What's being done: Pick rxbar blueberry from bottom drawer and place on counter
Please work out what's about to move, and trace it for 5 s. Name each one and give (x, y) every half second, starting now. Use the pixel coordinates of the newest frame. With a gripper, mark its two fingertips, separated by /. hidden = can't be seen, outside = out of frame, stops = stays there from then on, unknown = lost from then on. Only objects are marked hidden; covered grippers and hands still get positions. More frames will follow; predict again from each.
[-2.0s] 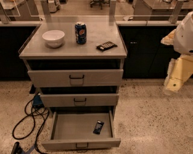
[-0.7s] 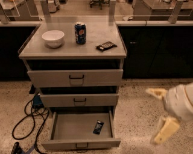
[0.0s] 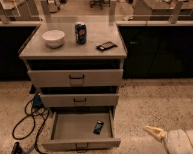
robot gripper: (143, 128)/(146, 153) (142, 136)/(144, 153) (141, 138)/(143, 153) (142, 135)/(143, 153) (147, 123)/(145, 152) (152, 112)/(146, 151) (156, 104)/(145, 145) (157, 105)/(143, 145) (153, 111)/(135, 149) (164, 124)/(147, 153) (167, 129)/(151, 153)

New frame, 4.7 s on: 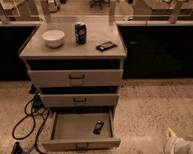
robot gripper: (168, 128)/(151, 153) (167, 129)/(151, 153) (166, 130)/(150, 153) (159, 128)/(145, 153) (144, 124)/(135, 153) (132, 115)/(127, 142) (128, 115)/(124, 140) (125, 116)/(122, 142) (120, 115)/(117, 140) (117, 114)/(113, 138) (119, 112)/(114, 136)

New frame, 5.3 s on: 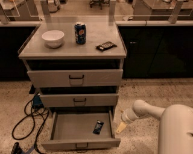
robot gripper: (121, 110)/(116, 134) (118, 105)/(117, 128) (112, 106)/(113, 129) (106, 110)/(106, 133) (99, 114)/(100, 137) (98, 116)/(98, 139) (99, 122)/(94, 145) (98, 119)/(94, 142) (99, 113)/(93, 135) (100, 110)/(93, 131) (100, 110)/(92, 131)

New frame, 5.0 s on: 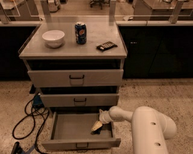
robot gripper: (100, 110)/(92, 131) (100, 111)/(91, 131) (101, 111)/(91, 131) (103, 113)/(93, 132) (106, 115)/(96, 133) (106, 117)/(96, 135) (103, 120)/(93, 137) (103, 121)/(93, 138) (103, 122)/(93, 138) (102, 120)/(92, 136) (100, 121)/(93, 133)

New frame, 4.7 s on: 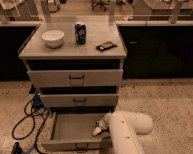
blue rxbar blueberry snack bar: (98, 127) (99, 127) (99, 126) (100, 128) (101, 129) (104, 124) (108, 119) (112, 120) (112, 111) (111, 99) (111, 97)
robot gripper: (102, 119)/(92, 135) (100, 122)/(93, 132) (98, 124)/(94, 129) (98, 124)/(95, 128) (98, 125)/(96, 128) (103, 119)/(101, 121) (108, 112)/(107, 115) (111, 114)/(110, 117) (112, 105)/(111, 108) (111, 93)/(110, 96) (111, 90)/(111, 93)

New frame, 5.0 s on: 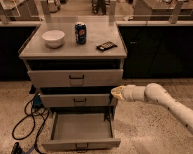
blue rxbar blueberry snack bar: (111, 97) (107, 86) (101, 66) (92, 41) (87, 23) (87, 19) (93, 16) (101, 17) (104, 23) (105, 28) (106, 34)
robot gripper: (111, 90)/(111, 93) (108, 79)/(108, 82) (101, 57)/(101, 61) (92, 30)/(91, 34) (85, 11)/(85, 15) (85, 9)/(85, 13) (90, 7)/(90, 10) (99, 8)/(98, 12) (103, 15)/(102, 19) (103, 22)/(103, 25) (104, 29)/(104, 32)

